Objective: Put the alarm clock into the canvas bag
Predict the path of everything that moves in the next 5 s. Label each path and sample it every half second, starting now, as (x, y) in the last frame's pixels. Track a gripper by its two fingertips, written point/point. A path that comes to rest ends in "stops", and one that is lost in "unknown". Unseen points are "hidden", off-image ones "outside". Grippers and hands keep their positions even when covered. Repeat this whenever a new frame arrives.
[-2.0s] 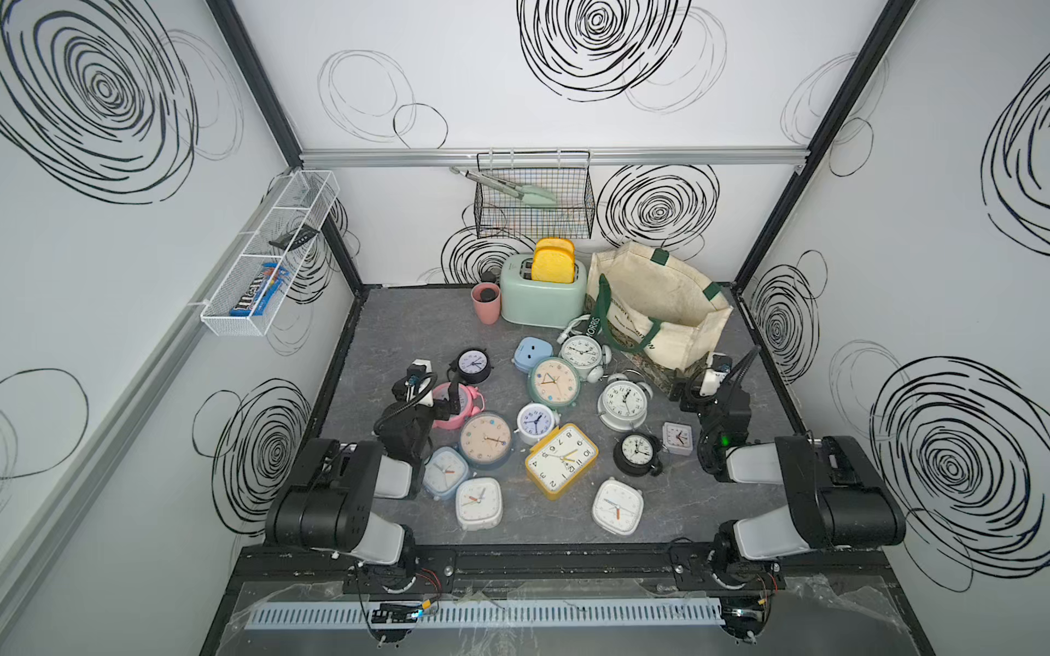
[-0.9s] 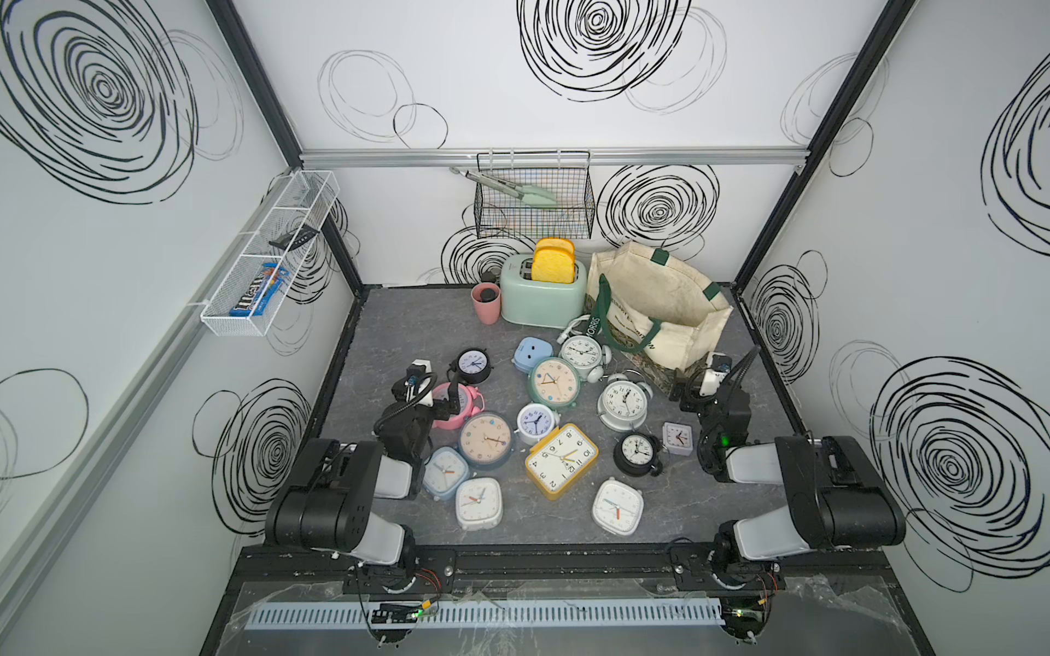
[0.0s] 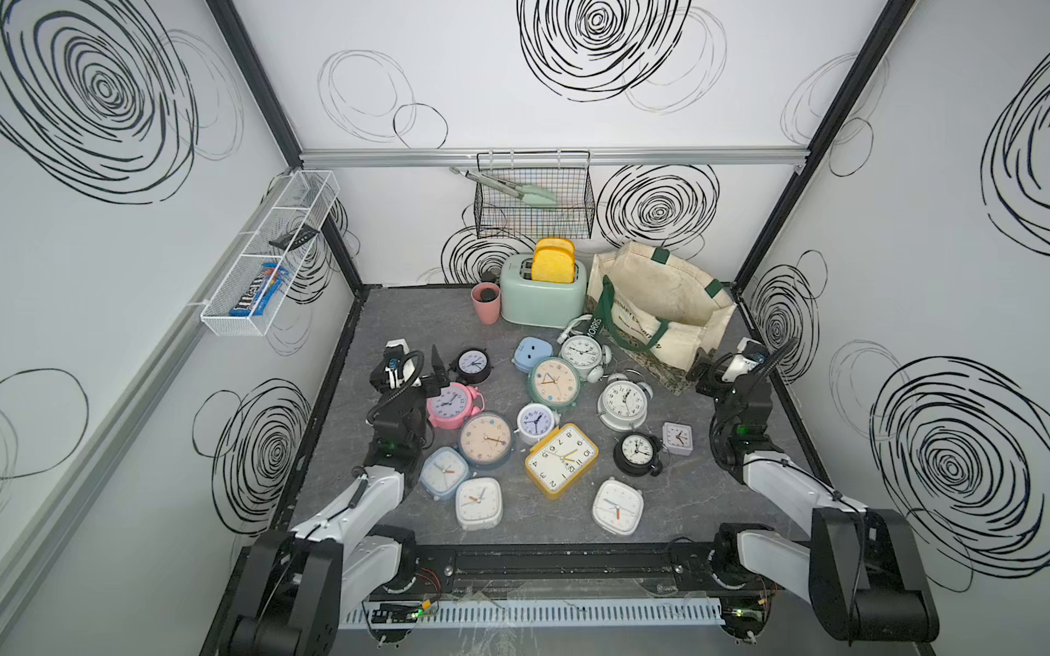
pink twin-bell alarm clock: (456, 405) (456, 405) (457, 405) (459, 405) (479, 395) (489, 389) (493, 387) (495, 385) (497, 382) stops
left gripper: (399, 344)/(435, 346) (414, 364)/(439, 377) (430, 381)/(446, 402) (445, 382)/(461, 403) (478, 379)/(492, 398) (517, 357)/(529, 377) (518, 355)/(525, 380) (509, 361)/(511, 389) (505, 364)/(502, 395) stops
right gripper: (697, 354)/(728, 349) (692, 359)/(715, 348) (678, 371)/(690, 354) (628, 412)/(622, 384) (608, 424)/(596, 396) (605, 421)/(592, 393) (607, 426)/(591, 399) (608, 435)/(589, 408) (608, 440)/(587, 414) stops

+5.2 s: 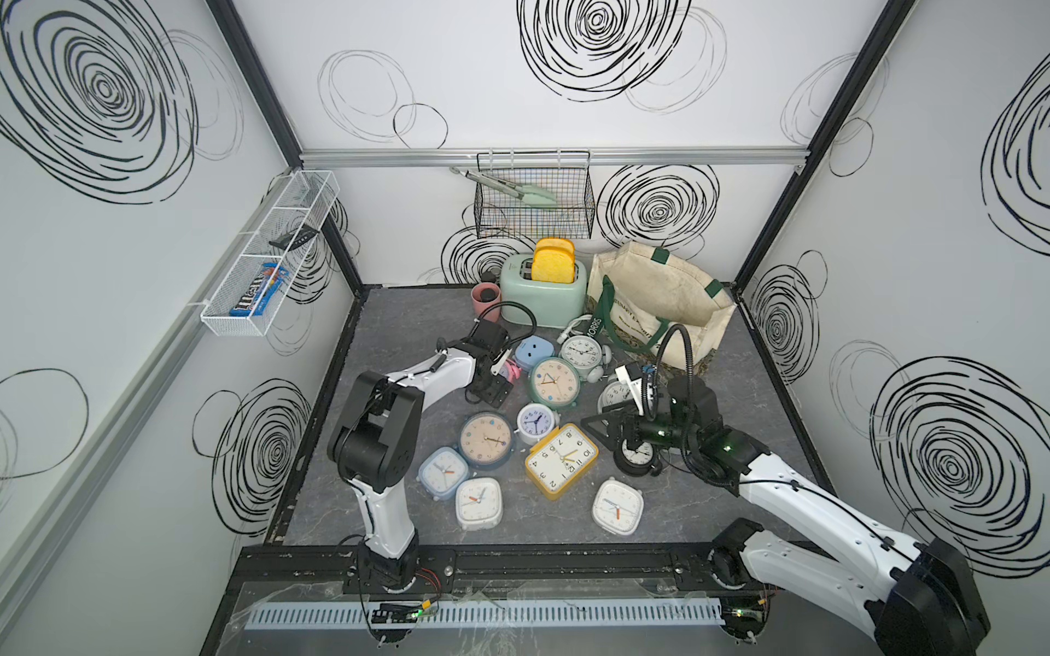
pink twin-bell alarm clock: (497, 372) (500, 370) (501, 370) (500, 371) (500, 371) (500, 371) (499, 372) (497, 372) (512, 361) (531, 347) (547, 336)
left gripper: (510, 362)/(504, 397) (512, 362)/(507, 396) (512, 361)/(510, 396) (510, 361)/(512, 394) (509, 361)/(514, 392) (509, 361)/(514, 392) (507, 362)/(512, 393) (502, 361)/(511, 391) (509, 358)/(525, 384) (520, 355)/(543, 377) (529, 353)/(558, 371)
right gripper: (602, 444)/(582, 420) (602, 443)/(583, 418) (604, 438)/(584, 412) (608, 430)/(586, 404) (610, 425)/(589, 399) (610, 425)/(589, 399) (610, 425)/(589, 399) (610, 417)/(590, 389) (592, 394)/(585, 370) (569, 368)/(578, 350) (550, 348)/(572, 333)

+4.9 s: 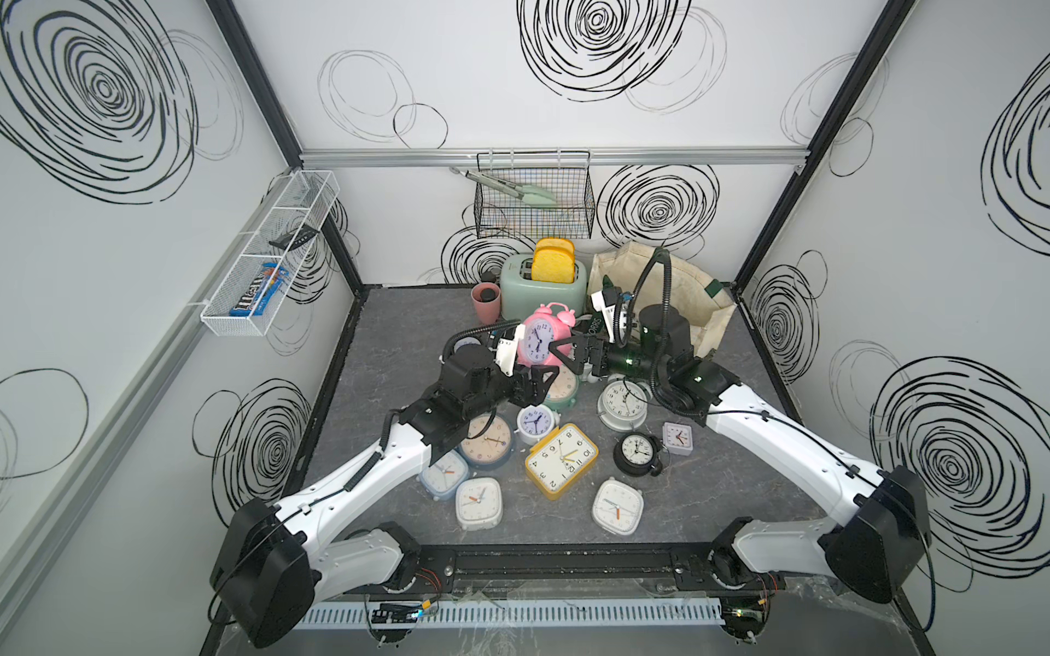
pink twin-bell alarm clock: (546, 336) (548, 336) (548, 336) (626, 285) (667, 261) (648, 277) (641, 299) (643, 309) (643, 311) stops
left gripper: (528, 353)/(558, 371) (530, 353)/(559, 371) (528, 351)/(561, 373) (522, 349)/(559, 369) (520, 349)/(557, 366) (521, 349)/(558, 367) (522, 349)/(558, 367) (521, 349)/(557, 367) (513, 350)/(548, 368) (476, 354)/(507, 369) (479, 321)/(492, 343)
right gripper: (551, 348)/(573, 333) (547, 348)/(568, 333) (547, 348)/(568, 334) (621, 297)/(642, 285) (658, 269)/(680, 259) (639, 280)/(659, 269) (626, 299)/(647, 286) (630, 302)/(650, 289) (629, 282)/(650, 264) (660, 271)/(678, 256) (640, 325)/(635, 302)

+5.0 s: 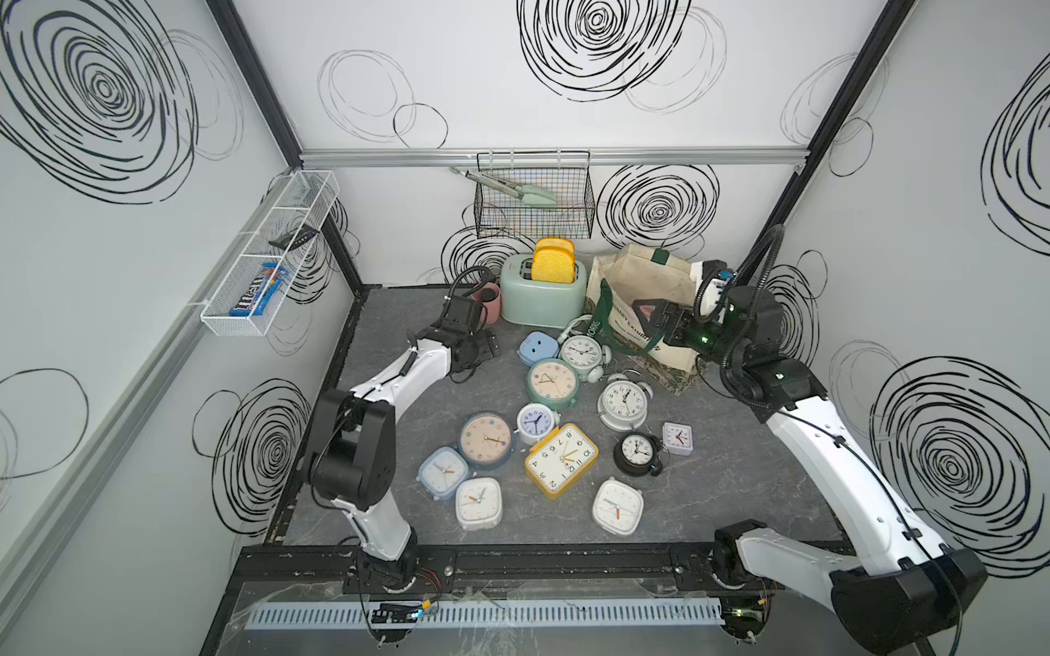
black round alarm clock: (466, 349) (466, 349) (467, 350) (468, 351) (468, 351) (474, 352) (505, 359) (537, 366) (545, 370) stops
left gripper: (479, 321)/(492, 343) (466, 334)/(488, 343) (466, 338)/(492, 339) (469, 343)/(496, 340) (466, 350)/(497, 345) (469, 352)/(500, 350) (491, 355)/(522, 369) (512, 358)/(544, 388) (520, 361)/(550, 395) (524, 363)/(553, 399) (528, 366)/(556, 403)
right gripper: (640, 325)/(635, 302) (626, 362)/(617, 335) (619, 374)/(609, 347) (619, 379)/(607, 352) (620, 384)/(605, 356) (618, 382)/(603, 355) (606, 376)/(591, 351) (595, 369)/(580, 347) (582, 369)/(569, 347) (570, 371)/(559, 348) (558, 372)/(548, 349)

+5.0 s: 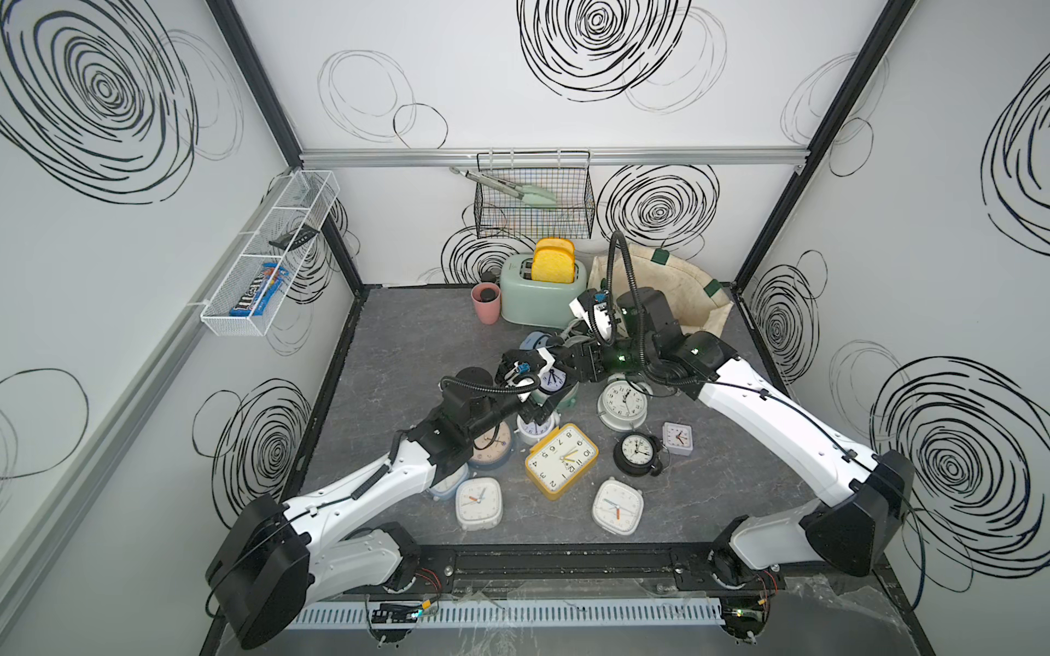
black round alarm clock: (551, 376) (551, 376) (613, 308) (666, 294) (666, 307) (663, 309) hidden hidden hidden hidden hidden
left gripper: (528, 366)/(556, 403) (525, 361)/(565, 399) (511, 349)/(552, 362) (512, 346)/(554, 362) (501, 341)/(540, 352) (477, 351)/(515, 359) (457, 366)/(493, 375) (442, 386)/(472, 396) (431, 431)/(460, 435) (425, 466)/(461, 456) (428, 475)/(471, 451)
right gripper: (558, 372)/(548, 349) (556, 371)/(549, 352) (619, 317)/(615, 296) (667, 305)/(665, 282) (665, 313)/(665, 292) (655, 310)/(660, 293) (651, 305)/(660, 284) (654, 295)/(661, 272) (643, 299)/(644, 275) (609, 327)/(607, 304) (594, 343)/(592, 320)

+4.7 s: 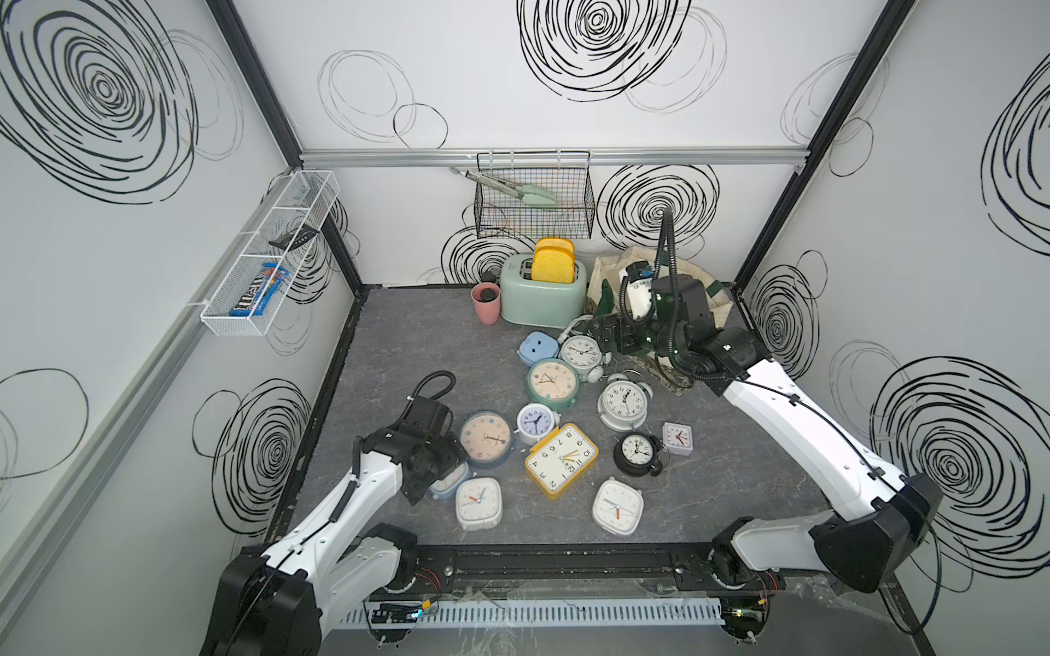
light blue square alarm clock: (445, 471) (458, 456) (477, 439) (477, 438) (477, 438) (477, 438) (477, 438) (477, 438) (477, 440) (476, 441) (512, 383)
grey-blue round clock with peach face: (486, 438) (491, 417) (500, 397) stops
left gripper: (425, 471)/(463, 458) (430, 479)/(477, 444) (450, 456)/(499, 431) (451, 456)/(504, 430) (451, 456)/(506, 430) (451, 456)/(507, 430) (451, 456)/(507, 430) (454, 456)/(511, 430) (455, 456)/(509, 430) (456, 458)/(499, 440) (497, 387)/(533, 392)
right gripper: (594, 343)/(592, 320) (594, 343)/(592, 320) (596, 358)/(589, 335) (596, 369)/(585, 345) (593, 377)/(581, 353) (591, 380)/(577, 358) (591, 380)/(576, 359) (591, 380)/(576, 359) (591, 380)/(576, 359) (591, 380)/(576, 359) (596, 357)/(588, 335)

